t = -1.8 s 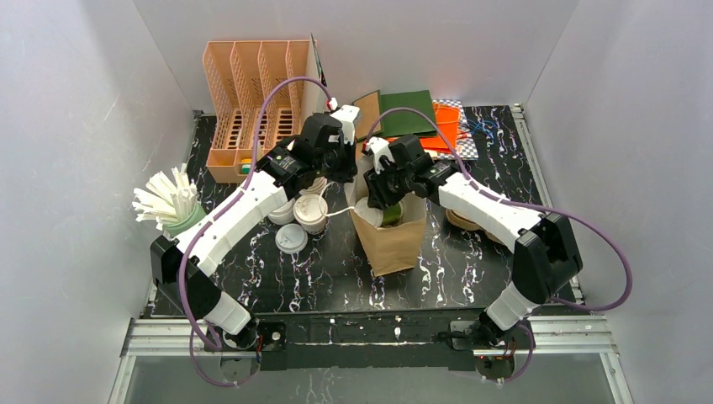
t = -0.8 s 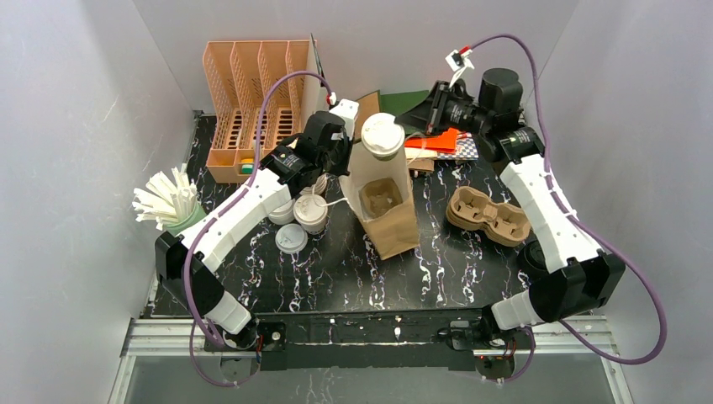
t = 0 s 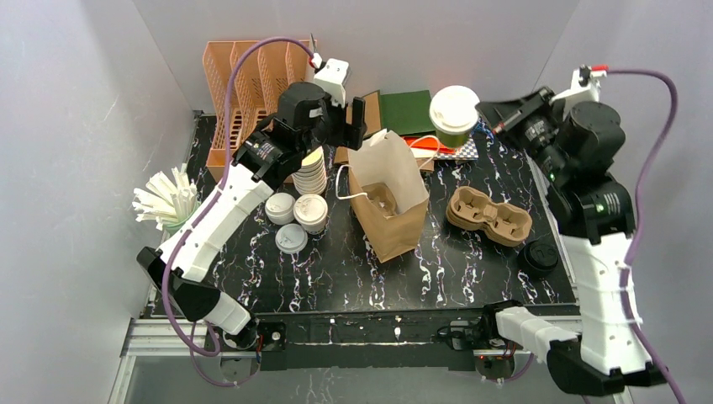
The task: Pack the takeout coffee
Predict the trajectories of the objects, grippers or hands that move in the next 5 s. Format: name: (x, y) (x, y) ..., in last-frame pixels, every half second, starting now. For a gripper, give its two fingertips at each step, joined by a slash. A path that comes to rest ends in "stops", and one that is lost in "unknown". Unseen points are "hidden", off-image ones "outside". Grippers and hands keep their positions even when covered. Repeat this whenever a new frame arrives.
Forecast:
green coffee cup with white lid: (455, 116) (451, 216) (441, 232) (444, 241) (441, 241) (441, 241) (441, 241) (441, 241) (441, 241) (440, 237) (445, 208)
robot's left gripper: (337, 117)/(366, 126) (338, 113)/(367, 120) (340, 121)/(368, 128) (340, 127)/(367, 134) (336, 122)/(367, 131) (321, 120)/(356, 127) (328, 124)/(360, 129) (335, 125)/(365, 131) (337, 124)/(367, 130) (341, 126)/(368, 131) (351, 126)/(374, 135)
robot's right gripper: (482, 103)/(482, 103) (472, 203)/(472, 203) (460, 228)/(460, 228) (458, 216)/(471, 239) (466, 187)/(490, 213) (452, 213)/(483, 232) (424, 229)/(456, 240) (429, 231)/(462, 242) (428, 231)/(461, 241) (430, 229)/(459, 237) (435, 196)/(464, 205)

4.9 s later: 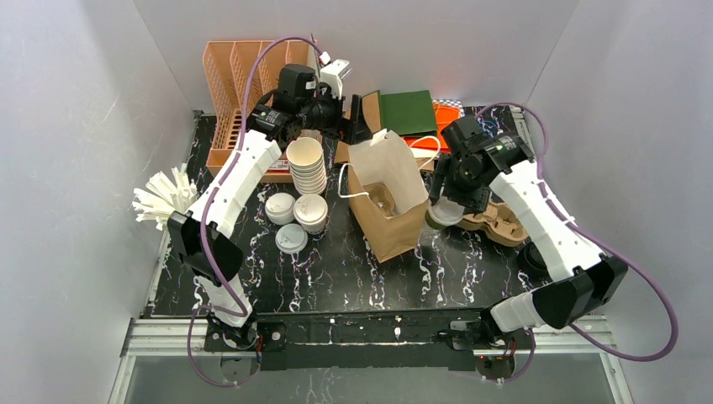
green coffee cup with white lid: (443, 212) (455, 174) (448, 128) (416, 150) (392, 181) hidden hidden hidden (391, 184) (391, 199) (386, 229)
brown paper bag: (389, 198) (389, 198) (390, 198) (392, 196) (392, 196) (394, 198) (399, 196) (399, 198) (400, 200) (398, 211) (393, 236)
robot's left gripper: (349, 127)/(373, 135) (357, 140)/(378, 151) (367, 146)/(375, 152) (373, 148)/(374, 149) (380, 147)/(381, 148) (383, 149)/(385, 150) (385, 149)/(386, 150) (386, 154)/(388, 155) (371, 160)/(372, 161) (370, 176)/(371, 176) (366, 197)/(368, 197)
robot's right gripper: (435, 203)/(464, 211) (447, 177)/(476, 185) (455, 132)/(484, 136) (416, 148)/(440, 145) (405, 180)/(426, 176) (381, 201)/(405, 190) (388, 210)/(412, 200) (398, 195)/(422, 188) (388, 185)/(410, 178) (387, 206)/(408, 198) (388, 244)/(409, 233)

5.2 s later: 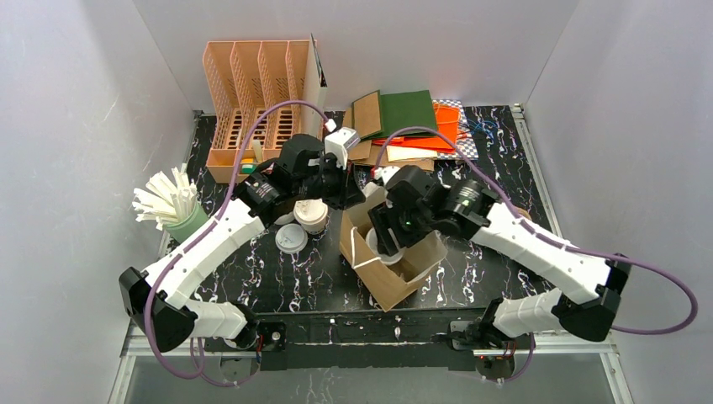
green coffee cup with white lid: (384, 243) (382, 238) (388, 226) (390, 224) (393, 222) (396, 222) (397, 220) (398, 209) (402, 196) (414, 198) (425, 206)
brown paper bag: (391, 248) (392, 236) (398, 230) (403, 229) (408, 227) (407, 225) (407, 222) (410, 214) (414, 207) (419, 208) (422, 211)
robot's left gripper: (365, 198)/(366, 198) (370, 183)/(371, 184) (378, 176)/(379, 177) (378, 175)/(380, 176) (378, 182)/(379, 183) (375, 176)/(376, 177) (380, 176)/(381, 177) (379, 173)/(380, 174) (384, 176)/(385, 177) (384, 179)/(385, 180) (389, 176)/(407, 183)
robot's right gripper: (380, 249)/(400, 236) (372, 240)/(393, 225) (381, 224)/(405, 212) (385, 222)/(409, 212) (383, 225)/(406, 215) (388, 226)/(409, 216) (388, 225)/(409, 215) (386, 216)/(407, 207) (401, 195)/(424, 190) (403, 199)/(426, 195) (417, 217)/(441, 212)

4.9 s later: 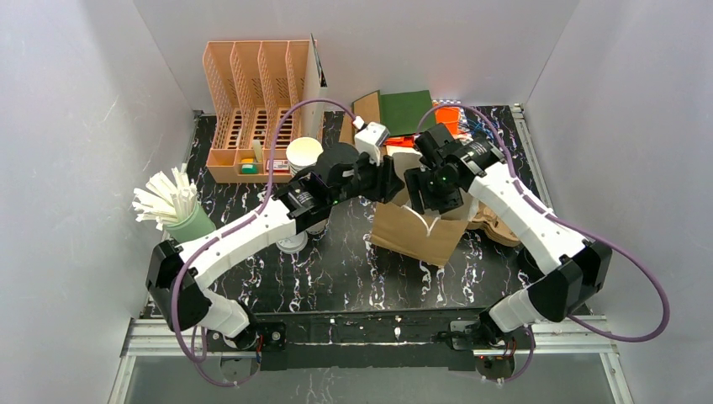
green coffee cup with white lid: (426, 205) (424, 212) (422, 205) (420, 201) (428, 202) (430, 203) (423, 201) (388, 248) (384, 268) hidden (393, 244)
brown paper bag: (422, 211) (423, 211) (423, 211) (423, 211) (423, 211) (422, 211) (416, 211) (399, 245) (395, 262) (396, 251) (406, 242)
stack of paper cups: (309, 169) (308, 168) (302, 167) (289, 166) stops
robot's left gripper: (391, 177)/(404, 183) (374, 144)/(413, 150) (321, 148)/(355, 141) (351, 147)/(382, 139) (366, 148)/(400, 145) (365, 173)/(401, 175) (375, 194)/(378, 194) (365, 217)/(366, 218) (360, 222)/(362, 223) (368, 217)/(369, 218) (368, 227)/(370, 228)
robot's right gripper: (415, 216)/(439, 211) (420, 216)/(444, 212) (413, 206)/(438, 204) (414, 201)/(439, 197) (422, 202)/(447, 199) (425, 204)/(451, 202) (418, 203)/(443, 201) (383, 258)/(404, 244) (381, 273)/(402, 257) (388, 259)/(410, 245) (387, 247)/(411, 237)

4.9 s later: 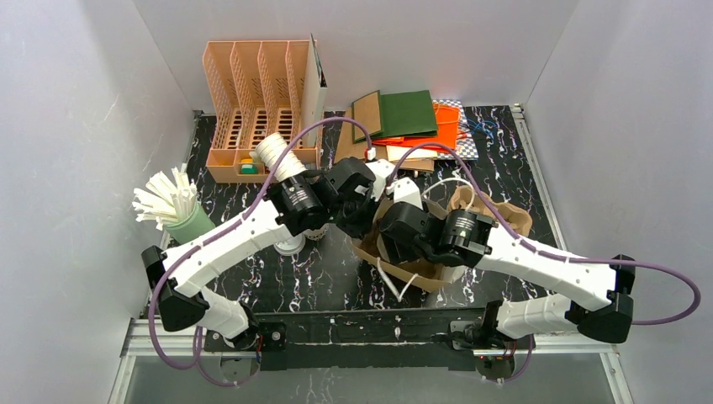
green coffee cup with white lid: (393, 244) hidden (402, 222) (409, 231) (395, 249) (394, 257) (410, 257) (410, 249) hidden hidden hidden
brown paper bag: (405, 243) (410, 236) (409, 220) (415, 222) (408, 238) (403, 242) (410, 232) (410, 224) (409, 227) (409, 226) (416, 224)
robot's left gripper: (371, 229)/(372, 230) (372, 208)/(373, 209) (375, 211)/(376, 212) (377, 219)/(378, 221) (374, 209)/(376, 209) (386, 206)/(387, 207) (393, 192)/(394, 193) (391, 185)/(392, 187) (396, 187)/(397, 188) (399, 187)/(401, 188) (405, 181)/(406, 182)
robot's right gripper: (391, 248)/(414, 238) (383, 234)/(408, 226) (394, 219)/(418, 213) (402, 235)/(426, 226) (382, 258)/(402, 244) (391, 263)/(412, 249) (401, 260)/(422, 246) (404, 253)/(425, 238) (403, 257)/(425, 244) (404, 258)/(426, 246) (415, 256)/(437, 241)

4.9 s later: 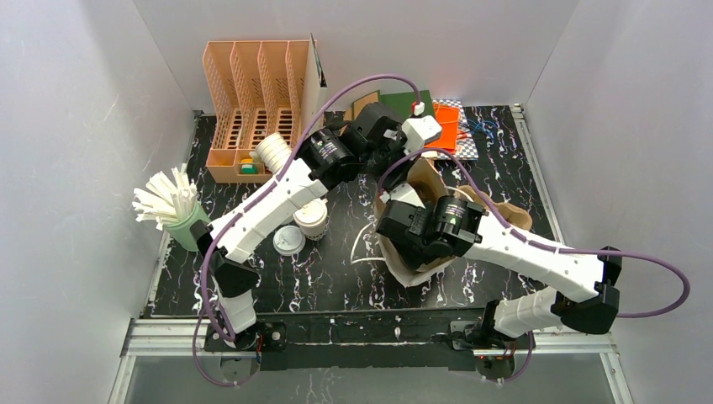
green coffee cup with white lid: hidden (420, 251) (405, 249) (398, 248) (401, 246) (411, 239) (416, 226) (415, 209) (413, 195) (407, 199) (402, 202)
brown paper bag: (416, 223) (413, 225) (399, 225) (393, 225) (393, 225) (397, 220) (397, 211) (388, 213) (381, 214) (392, 212) (402, 211)
robot's left gripper: (405, 180)/(407, 182) (394, 185)/(395, 186) (371, 180)/(372, 181) (363, 182)/(364, 183) (365, 178)/(366, 180) (367, 175)/(368, 176) (363, 173)/(365, 174) (361, 169)/(362, 170) (334, 204)/(335, 205) (356, 178)/(358, 179) (363, 186)/(364, 188)
robot's right gripper: (415, 256)/(437, 241) (415, 255)/(436, 240) (394, 252)/(412, 234) (392, 253)/(409, 233) (396, 250)/(412, 230) (407, 242)/(421, 220) (413, 233)/(425, 210) (412, 233)/(426, 211) (410, 200)/(435, 191) (390, 191)/(414, 180) (399, 202)/(422, 190)

